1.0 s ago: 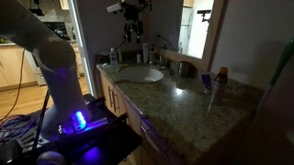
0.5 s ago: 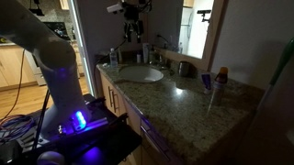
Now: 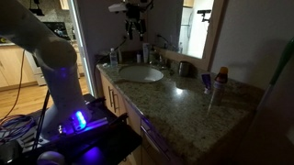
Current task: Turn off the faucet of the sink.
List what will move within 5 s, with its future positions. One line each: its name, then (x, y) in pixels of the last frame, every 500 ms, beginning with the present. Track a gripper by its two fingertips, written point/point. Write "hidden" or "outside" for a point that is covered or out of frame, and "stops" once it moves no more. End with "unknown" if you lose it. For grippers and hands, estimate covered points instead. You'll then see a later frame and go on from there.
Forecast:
gripper: (141, 41)/(131, 40) (131, 42)/(121, 40) (126, 41)/(115, 38) (128, 30)/(117, 28) (131, 19)/(120, 18) (144, 31)/(135, 29) (146, 32)/(138, 30) (149, 39)/(142, 38) (151, 41)/(144, 39) (156, 50)/(151, 47) (157, 50)/(152, 47)

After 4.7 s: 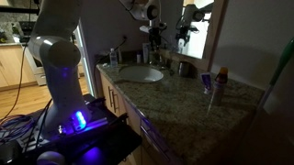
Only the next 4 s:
gripper: (157, 49)/(152, 47) (157, 52)/(152, 50) (160, 55)/(155, 52) (159, 55)/(156, 53) (158, 54)/(156, 53) (156, 56)/(154, 56) (156, 57)/(154, 57) (156, 58)/(155, 57) (154, 61)/(152, 59)

